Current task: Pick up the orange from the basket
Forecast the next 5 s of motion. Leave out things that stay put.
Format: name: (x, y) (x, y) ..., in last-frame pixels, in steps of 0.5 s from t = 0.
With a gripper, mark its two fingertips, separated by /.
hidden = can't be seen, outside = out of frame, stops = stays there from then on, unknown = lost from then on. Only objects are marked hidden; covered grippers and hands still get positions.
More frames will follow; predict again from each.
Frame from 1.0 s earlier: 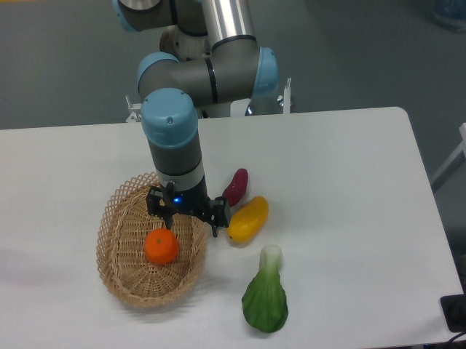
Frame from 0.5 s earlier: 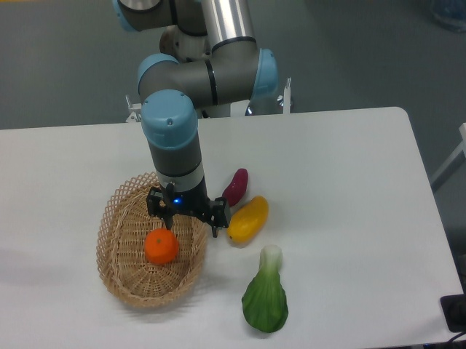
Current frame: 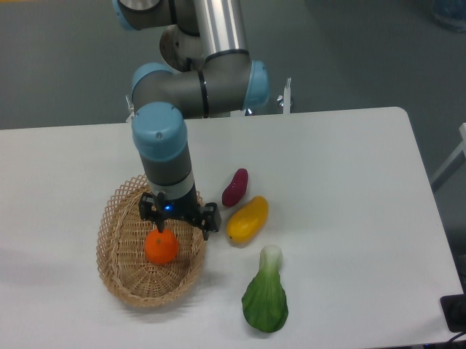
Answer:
orange: (162, 246) (162, 246) (162, 246) (162, 246) (160, 248) (159, 249) (177, 252) (222, 242) (275, 227) (314, 209) (318, 205)
gripper: (205, 236)/(163, 230) (182, 243)/(142, 237) (175, 243)/(136, 236) (176, 248)/(138, 241) (176, 249)/(140, 243) (173, 251)/(145, 246) (192, 252)/(164, 249) (236, 242)/(207, 240) (287, 230)/(258, 226) (332, 210)/(303, 204) (335, 209)/(306, 203)

